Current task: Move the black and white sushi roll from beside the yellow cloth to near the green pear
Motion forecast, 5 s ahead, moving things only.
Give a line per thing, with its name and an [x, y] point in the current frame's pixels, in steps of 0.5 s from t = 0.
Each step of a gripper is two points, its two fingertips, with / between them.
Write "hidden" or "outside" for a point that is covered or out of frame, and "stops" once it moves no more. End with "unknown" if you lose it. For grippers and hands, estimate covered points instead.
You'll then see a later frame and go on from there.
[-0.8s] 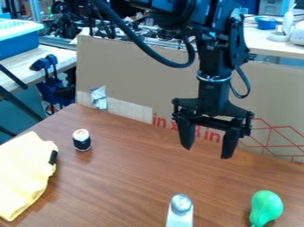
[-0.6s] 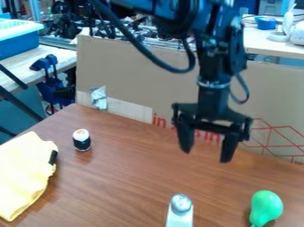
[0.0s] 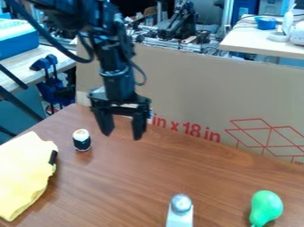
black and white sushi roll: [82, 140] [82, 140] [82, 140] [82, 140] [82, 140] [80, 140] [78, 140] [94, 127] [131, 130] [176, 166] [202, 178]
black robot gripper: [108, 135]/[137, 139] [85, 118]/[107, 127] [60, 123]/[83, 132] [53, 126]/[74, 136] [57, 130]/[77, 138] [61, 138]/[81, 144] [65, 147]/[82, 151] [84, 136]/[100, 139] [120, 139]/[137, 143] [166, 173]/[181, 178] [191, 185]/[207, 192]

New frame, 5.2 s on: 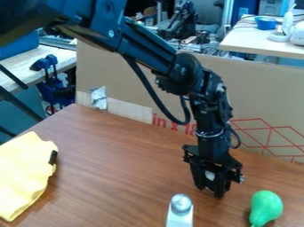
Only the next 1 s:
black robot gripper: [201, 189]/[218, 197] [190, 184]/[219, 194] [174, 159]/[210, 169]

